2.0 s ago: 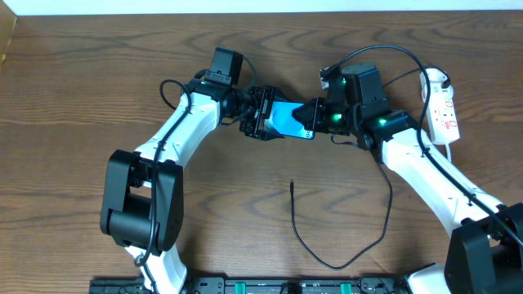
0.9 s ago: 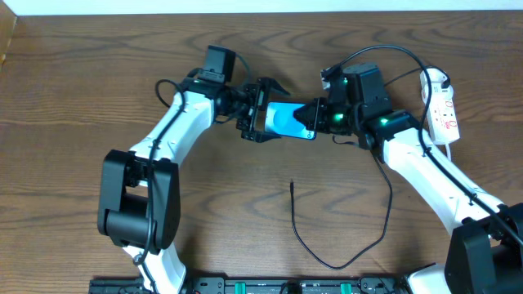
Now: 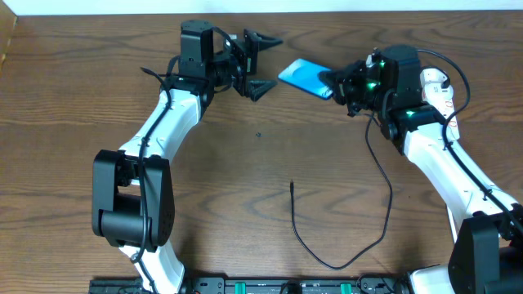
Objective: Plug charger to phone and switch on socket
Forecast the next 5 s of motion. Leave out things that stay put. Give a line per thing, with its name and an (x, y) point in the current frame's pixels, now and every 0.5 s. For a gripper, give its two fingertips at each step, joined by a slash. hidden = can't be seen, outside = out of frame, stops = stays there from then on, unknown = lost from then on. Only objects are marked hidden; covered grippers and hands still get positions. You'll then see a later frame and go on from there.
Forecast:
blue-screen smartphone: (306, 78) (305, 63) (295, 66) (297, 66) (299, 65) (300, 65) (299, 64) (298, 62) (299, 65) (277, 58) (259, 56)
robot's left gripper: (276, 77)/(281, 40) (272, 66)/(276, 30) (282, 63)/(289, 29) (291, 66)/(300, 33) (291, 64)/(301, 31) (294, 60)/(301, 35) (295, 55)/(299, 41) (296, 49)/(297, 46) (297, 49)/(297, 48) (267, 40)/(267, 39) (244, 40)/(244, 38)
robot's right gripper: (321, 74)/(321, 74) (318, 61)/(318, 61) (305, 65)/(305, 65) (305, 65)/(305, 65) (308, 62)/(308, 62) (306, 63)/(306, 63) (306, 63)/(306, 63) (306, 62)/(306, 62) (306, 51)/(305, 74) (307, 43)/(312, 77) (324, 50)/(324, 63)

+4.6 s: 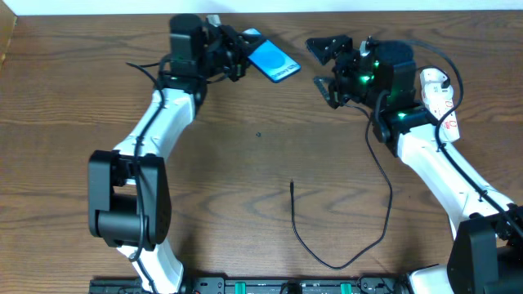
blue-screen smartphone: (269, 56) (256, 56) (246, 57) (246, 57) (241, 57) (241, 59) (241, 60) (239, 62) stops
robot's left gripper: (260, 39)/(260, 38) (244, 40)/(244, 39) (245, 41)/(245, 40) (245, 41)/(245, 40) (241, 40)/(241, 39) (240, 40)/(240, 39) (247, 48)/(247, 47) (242, 48)/(242, 47) (240, 42)/(240, 41) stops
robot's right gripper: (308, 43)/(315, 75) (328, 64)/(325, 70) (328, 90)/(320, 85) (317, 100)/(308, 89) (310, 81)/(310, 91) (293, 113)/(314, 131) (297, 149)/(327, 159) (290, 164)/(325, 167) (294, 175)/(328, 177) (285, 201)/(316, 198) (291, 202)/(316, 200)

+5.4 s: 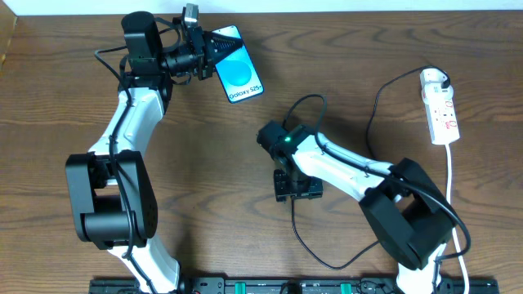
blue-screen smartphone: (236, 65) (236, 65) (236, 65) (236, 65) (236, 65) (233, 64) (222, 55) (215, 42) (216, 39) (222, 41) (227, 42)
black charger cable: (364, 180) (364, 180) (364, 180) (366, 179) (366, 178) (362, 172) (351, 159) (341, 149) (336, 141) stops
robot's left gripper: (240, 43)/(240, 43) (240, 44)/(241, 43) (241, 44)/(241, 43) (241, 45)/(241, 44) (241, 45)/(241, 44) (241, 45)/(241, 44) (222, 29)/(222, 29) (220, 16)/(220, 15) (219, 13)/(219, 13) (226, 14)/(226, 14) (232, 14)/(232, 14)
robot's right gripper: (285, 199)/(308, 197) (293, 199)/(300, 199) (292, 197)/(300, 196) (296, 196)/(296, 196) (297, 194)/(298, 194) (290, 180)/(290, 180) (266, 144)/(266, 144) (258, 121)/(258, 121) (255, 108)/(255, 108) stops

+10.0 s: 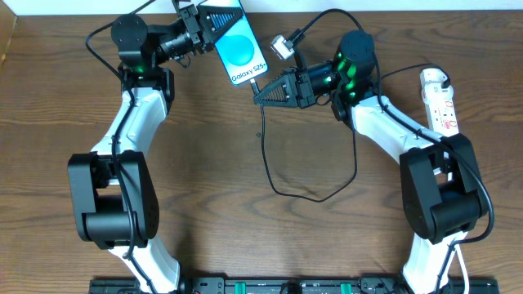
robot's right gripper: (257, 101)/(257, 101) (256, 101)/(256, 101) (256, 101)/(256, 101) (256, 101)/(256, 101) (256, 100)/(256, 100) (256, 98)/(256, 98) (254, 94)/(254, 94) (254, 90)/(254, 90) (256, 80)/(256, 80) (257, 78)/(257, 78) (257, 76)/(258, 76)

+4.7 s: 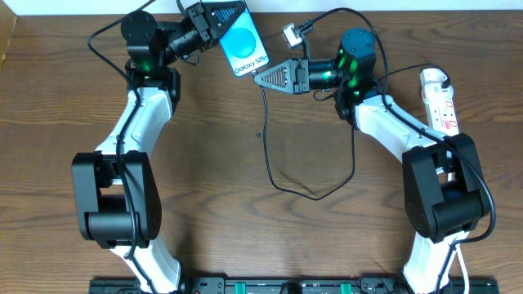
blue-screen smartphone: (237, 35) (227, 39) (223, 49) (246, 81) (270, 113) (283, 128) (293, 138) stops
black charger cable: (334, 134) (329, 135) (327, 138) (335, 152) (344, 166) (352, 172) (360, 175) stops
robot's left gripper: (244, 7)/(244, 6) (241, 11)/(242, 11) (228, 18)/(228, 18) (247, 47)/(247, 46) (279, 102)/(281, 102) (297, 119)/(300, 119) (297, 126)/(300, 125) (293, 125)/(314, 115) (279, 129)/(304, 118) (266, 125)/(293, 115) (212, 103)/(246, 100)
robot's right gripper: (257, 79)/(257, 79) (263, 68)/(265, 69) (270, 71)/(280, 86) (302, 85)/(324, 103) (336, 52)/(368, 67) (341, 60)/(374, 75) (343, 62)/(377, 77) (343, 62)/(377, 78) (343, 62)/(377, 78) (343, 63)/(377, 78) (343, 70)/(377, 85)

